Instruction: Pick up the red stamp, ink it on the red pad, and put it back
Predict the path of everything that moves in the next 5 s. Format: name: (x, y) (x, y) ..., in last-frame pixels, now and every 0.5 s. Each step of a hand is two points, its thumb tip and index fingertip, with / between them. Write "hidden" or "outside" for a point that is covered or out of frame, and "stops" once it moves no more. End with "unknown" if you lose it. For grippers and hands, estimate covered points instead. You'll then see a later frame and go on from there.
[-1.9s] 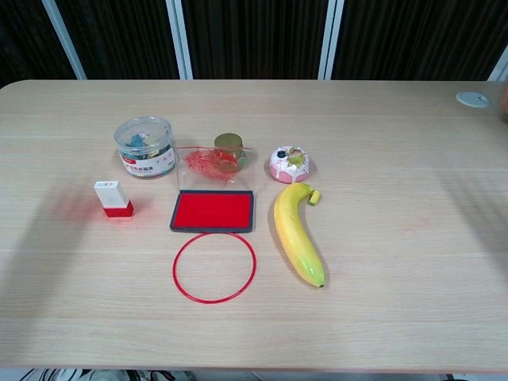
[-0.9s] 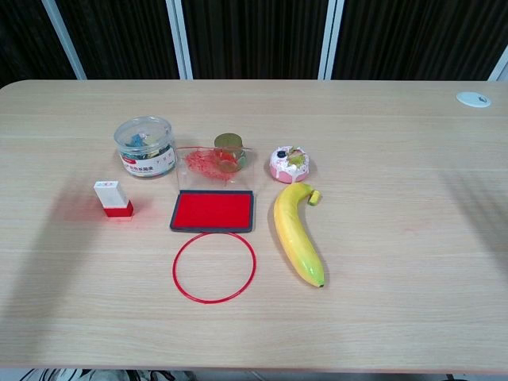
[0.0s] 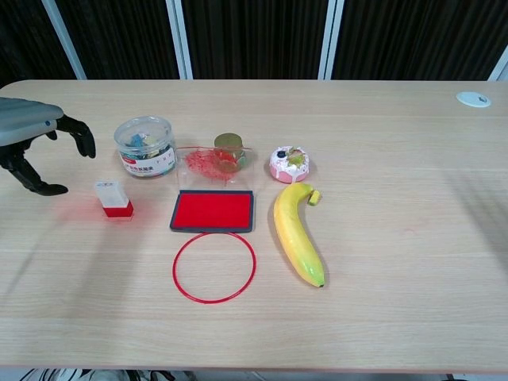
red and white stamp: (114, 199) (114, 199) (114, 199) (115, 199) (114, 198) (115, 190) (125, 175) (157, 171) (190, 184) (199, 192) (202, 197)
robot hand: (66, 190)/(93, 156) (96, 200)/(118, 175) (104, 208)/(124, 185) (109, 206)/(125, 189) (108, 202)/(122, 188) (111, 190)/(123, 179) (122, 175)/(135, 164) (156, 171)/(169, 160) (190, 185)/(202, 173) (199, 192)/(211, 181) (203, 197)/(214, 187)

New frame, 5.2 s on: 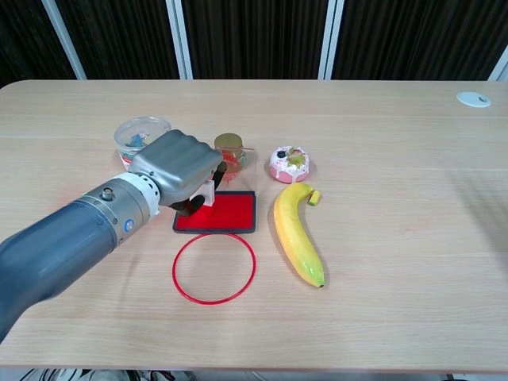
red and white stamp: (202, 198) (201, 198) (206, 195) (205, 200) (204, 202) (205, 192) (171, 179) (112, 168) (104, 178) (111, 189) (119, 194)
robot hand: (203, 198)/(214, 188) (202, 201)/(213, 189) (207, 197)/(218, 186) (206, 203)/(217, 192) (205, 206)/(216, 195) (206, 195)/(217, 184) (171, 182)/(182, 170) (112, 171)/(124, 160) (103, 181)/(114, 170) (110, 191)/(121, 180) (119, 196)/(129, 185)

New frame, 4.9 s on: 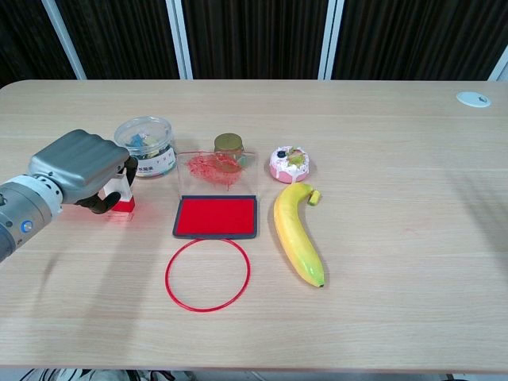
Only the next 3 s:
robot hand: (119, 196)/(129, 185) (119, 198)/(129, 187) (118, 199)/(128, 187) (115, 205)/(127, 189) (98, 210)/(131, 151) (44, 183)/(79, 87) outside

